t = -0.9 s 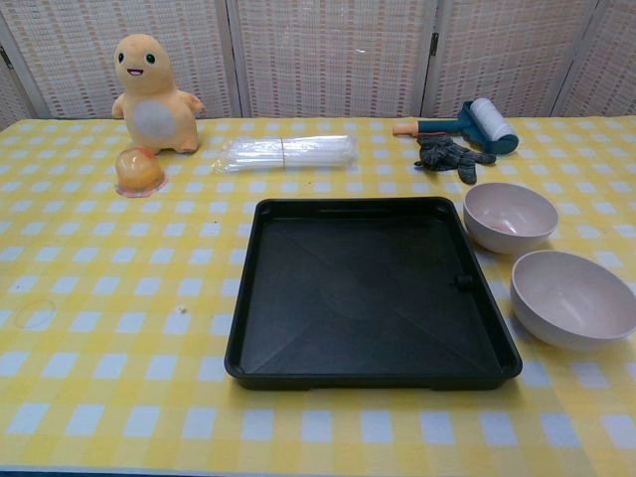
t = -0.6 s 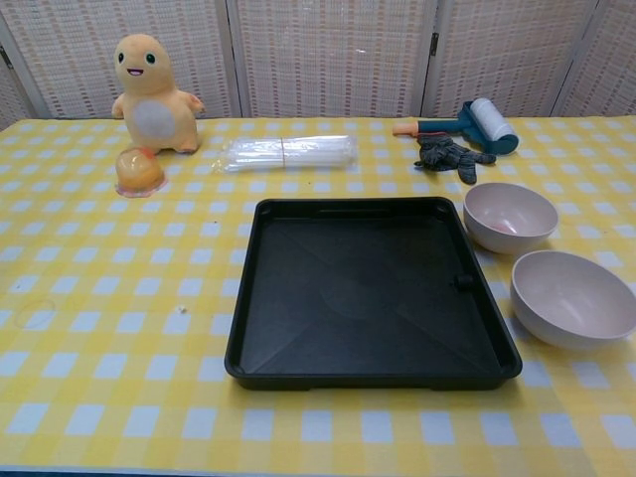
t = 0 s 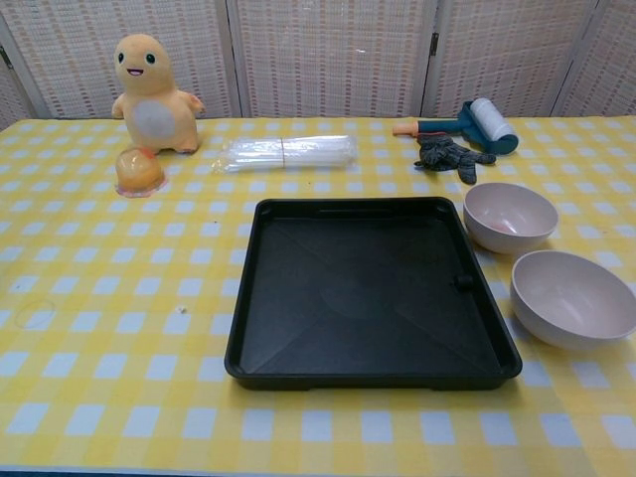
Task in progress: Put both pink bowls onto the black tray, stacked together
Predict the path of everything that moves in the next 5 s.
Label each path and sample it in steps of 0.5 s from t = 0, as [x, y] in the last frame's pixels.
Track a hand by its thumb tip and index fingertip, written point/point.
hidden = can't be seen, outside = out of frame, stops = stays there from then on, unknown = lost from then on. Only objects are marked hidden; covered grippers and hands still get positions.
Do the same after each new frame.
pink bowl: [573, 298] [573, 298] [572, 286] [549, 239] [449, 234] [388, 250] [375, 252] stops
right robot hand: outside [634, 338]/[623, 307] [609, 333]/[609, 317] [580, 291]/[584, 275] [477, 280]/[479, 261] [416, 289]/[408, 273] [432, 273]/[382, 216] [537, 237]/[487, 186] [557, 245]/[522, 218] [536, 245]/[521, 230] [520, 224]/[510, 204]

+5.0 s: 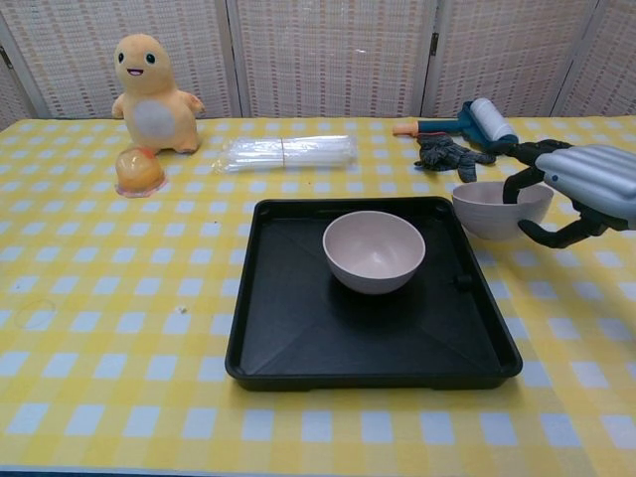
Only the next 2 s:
pink bowl: [502, 209] [415, 164] [367, 193] [368, 226] [374, 240]
right robot hand: [520, 224]/[510, 204] [460, 174]/[447, 159] [411, 203]/[398, 189] [411, 238]/[393, 221] [429, 254]/[390, 225]

